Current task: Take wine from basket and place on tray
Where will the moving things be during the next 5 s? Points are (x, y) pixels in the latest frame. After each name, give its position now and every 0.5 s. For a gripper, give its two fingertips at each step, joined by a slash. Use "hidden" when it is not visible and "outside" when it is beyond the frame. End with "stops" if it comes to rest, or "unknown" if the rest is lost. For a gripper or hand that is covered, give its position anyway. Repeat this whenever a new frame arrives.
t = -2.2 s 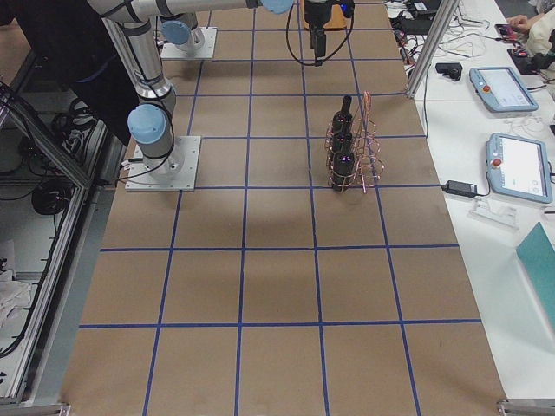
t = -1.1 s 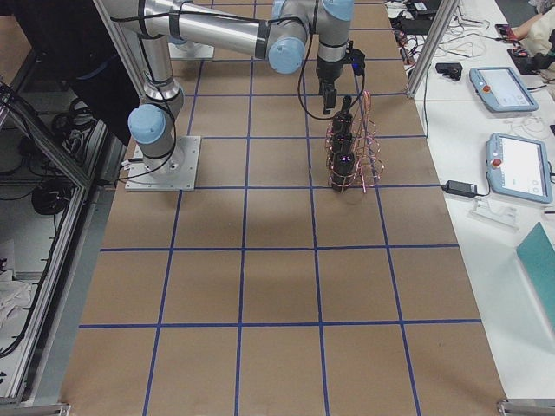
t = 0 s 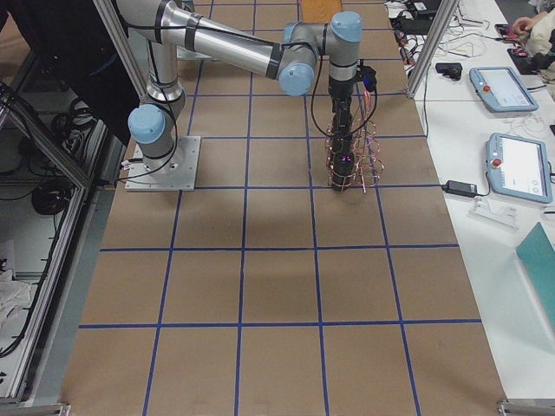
dark wine bottle: (343, 146) (343, 146) (343, 146) (342, 143) (340, 129) (338, 115) (328, 93) (314, 67) (308, 60) (305, 61) (305, 64)
robot's right gripper: (336, 112)/(341, 129) (339, 122)/(342, 135) (343, 119)/(346, 130) (345, 119)/(347, 129) (347, 118)/(349, 125) (353, 93)/(354, 101) (325, 55)/(326, 62) (315, 31)/(315, 37) (311, 29)/(310, 34) (308, 35)/(307, 40) (307, 39)/(307, 44)

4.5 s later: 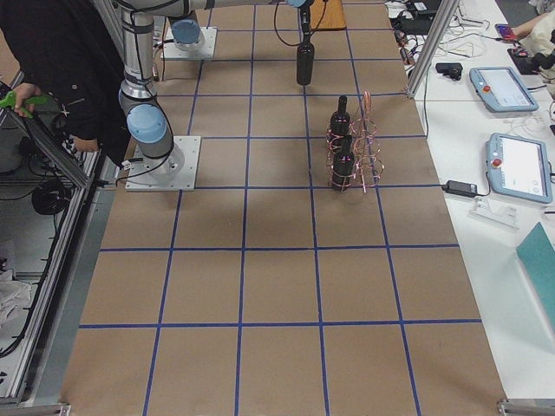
dark wine bottle: (305, 61) (305, 64) (304, 68) (304, 69) (304, 69) (304, 69) (304, 69) (304, 69) (304, 69) (304, 69) (303, 43)
robot's left gripper: outside outside outside outside outside outside (298, 9)/(301, 20) (302, 30)/(306, 42) (303, 38)/(306, 50) (304, 44)/(305, 48) (307, 30)/(308, 34)
robot's right gripper: (308, 35)/(307, 39) (307, 39)/(307, 44) (309, 35)/(308, 45) (324, 33)/(328, 49) (324, 51)/(331, 68) (308, 47)/(315, 64) (301, 46)/(308, 63) (299, 47)/(305, 64) (297, 46)/(303, 63) (303, 37)/(309, 54) (321, 30)/(328, 47)

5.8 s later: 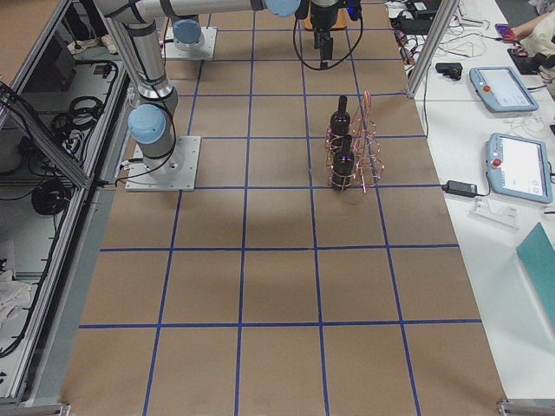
robot's right gripper: (317, 49)/(323, 67) (307, 48)/(312, 65) (296, 49)/(301, 66) (328, 34)/(335, 51) (315, 44)/(320, 61) (301, 50)/(306, 67) (301, 50)/(306, 67) (307, 48)/(312, 65) stops

